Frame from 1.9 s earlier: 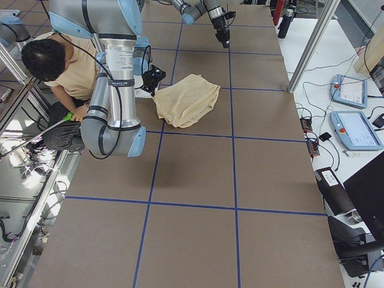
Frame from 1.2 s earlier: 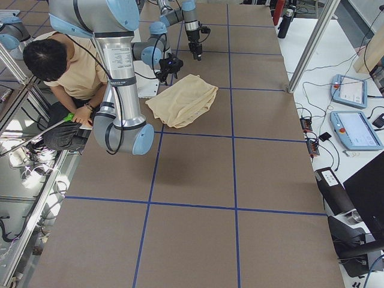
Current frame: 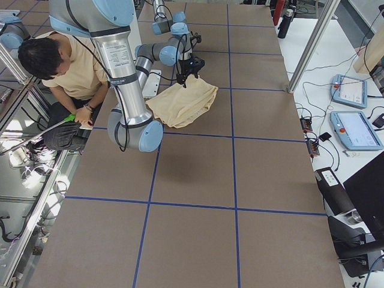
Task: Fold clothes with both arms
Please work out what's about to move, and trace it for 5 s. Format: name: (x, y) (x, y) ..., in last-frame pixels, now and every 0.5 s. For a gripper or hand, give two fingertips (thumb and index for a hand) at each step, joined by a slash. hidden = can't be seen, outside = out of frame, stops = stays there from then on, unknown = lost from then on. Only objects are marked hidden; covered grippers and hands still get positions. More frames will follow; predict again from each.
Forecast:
pale yellow shirt: (183, 101) (183, 101) (183, 101) (183, 101) (183, 101) (183, 101) (187, 99) (191, 96) (196, 93) (204, 90) (212, 86)
robot's left gripper: (194, 68)/(194, 70) (194, 74)/(193, 74) (194, 74)/(192, 74) (193, 74)/(192, 75) (193, 75)/(192, 75) (191, 75)/(190, 76) (190, 76)/(190, 76) (195, 73)/(195, 73) (217, 69)/(217, 69) (244, 69)/(244, 69) (248, 63)/(247, 66)
robot's right gripper: (196, 79)/(185, 88) (200, 81)/(190, 90) (200, 81)/(190, 90) stops

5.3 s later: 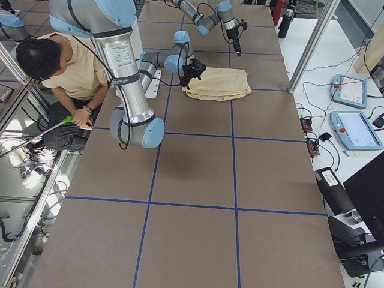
hand on the left: (84, 118)/(91, 127) (84, 118)/(91, 127) (84, 118)/(91, 127) (84, 118)/(91, 127) (84, 118)/(91, 127) (82, 117)/(84, 124) (80, 116)/(76, 121) (80, 116)/(74, 120) (79, 115)/(73, 120) (81, 117)/(83, 123) (82, 118)/(91, 126)
robot's left gripper: (241, 55)/(240, 58) (234, 50)/(234, 52) (234, 50)/(233, 52) (233, 50)/(233, 52) (233, 50)/(233, 52) (233, 50)/(233, 52) (233, 49)/(232, 52) (232, 49)/(232, 51) (231, 48)/(231, 50) (220, 48)/(221, 49) (197, 55)/(201, 55)
robot's right gripper: (200, 81)/(189, 89) (191, 83)/(179, 90) (192, 84)/(181, 91) (192, 85)/(182, 92) (192, 86)/(182, 93) (191, 87)/(183, 92) (191, 87)/(184, 92) (190, 89)/(186, 91) (188, 89)/(187, 89) (187, 88)/(186, 88) (184, 89)/(184, 89)

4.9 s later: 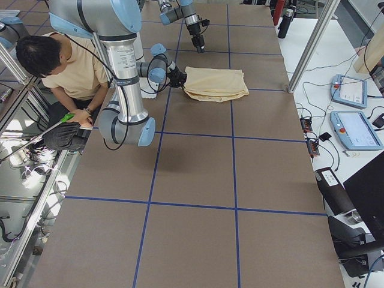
green-handled reacher stick: (36, 138) (54, 147) (71, 144) (79, 141) (79, 141) (78, 141) (78, 142) (77, 143) (76, 144) (74, 142) (71, 140)
hand on the left: (82, 118)/(91, 126) (83, 118)/(91, 126) (84, 119)/(91, 127) (84, 119)/(90, 127) (84, 119)/(90, 127) (81, 109)/(84, 117) (75, 92)/(73, 98) (75, 101)/(72, 109) (74, 110)/(71, 119) (73, 111)/(69, 119) (73, 109)/(67, 115)
hand on the right: (70, 113)/(68, 121) (73, 118)/(72, 126) (76, 121)/(78, 131) (77, 122)/(81, 132) (76, 120)/(81, 131) (76, 119)/(80, 130) (75, 119)/(80, 130) (74, 120)/(79, 130) (73, 120)/(78, 130) (70, 120)/(76, 129) (67, 121)/(73, 128)
robot's left gripper: (200, 54)/(203, 53) (186, 62)/(192, 63) (182, 66)/(187, 67) (184, 68)/(189, 69) (185, 70)/(189, 71) (187, 70)/(187, 70) (183, 64)/(183, 64) (186, 59)/(186, 59) (202, 56)/(202, 56) (214, 57)/(214, 57) (223, 61)/(223, 61)
robot's right gripper: (184, 89)/(184, 89) (183, 89)/(183, 89) (183, 89)/(183, 90) (183, 89)/(183, 90) (183, 89)/(183, 90) (183, 89)/(183, 89) (181, 83)/(181, 84) (184, 76)/(184, 76) (204, 77)/(204, 77) (218, 80)/(217, 81) (226, 84)/(226, 84)

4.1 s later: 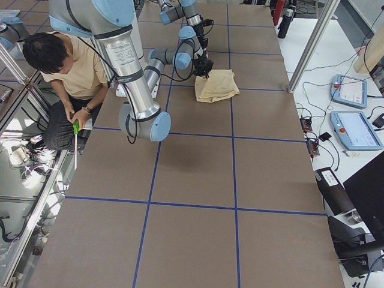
pale yellow shirt: (215, 85) (217, 84) (220, 84) (222, 83) (225, 83) stops
green-handled reacher stick: (76, 144) (73, 142) (71, 140) hidden hidden hidden hidden hidden hidden hidden (74, 129)
hand on the left: (74, 112)/(71, 121) (73, 111)/(69, 118) (73, 109)/(67, 115) (78, 112)/(75, 118) (85, 117)/(85, 123) (92, 120)/(95, 127) (97, 115)/(99, 121) (90, 116)/(94, 122) outside outside outside
hand on the right: (73, 120)/(78, 130) (70, 120)/(75, 129) (67, 121)/(72, 128) (66, 120)/(70, 127) (67, 119)/(68, 125) (67, 119)/(66, 124) (64, 118)/(65, 123) (65, 118)/(65, 123) (67, 119)/(69, 125) (69, 120)/(73, 127) (70, 121)/(76, 129)
robot's left gripper: (205, 55)/(205, 55) (215, 58)/(216, 58) (225, 62)/(225, 62) (237, 64)/(237, 64) (247, 63)/(251, 62) (247, 59)/(250, 59) (232, 47)/(235, 47) (229, 22)/(227, 25) outside/(225, 2) outside outside
robot's right gripper: (208, 78)/(207, 78) (220, 81)/(219, 81) (228, 84)/(227, 85) (239, 87)/(239, 88) (254, 85)/(248, 90) (255, 84)/(245, 94) (252, 101)/(245, 113) (255, 132)/(253, 148) (244, 170)/(246, 189) (222, 180)/(224, 202) (214, 176)/(216, 197)

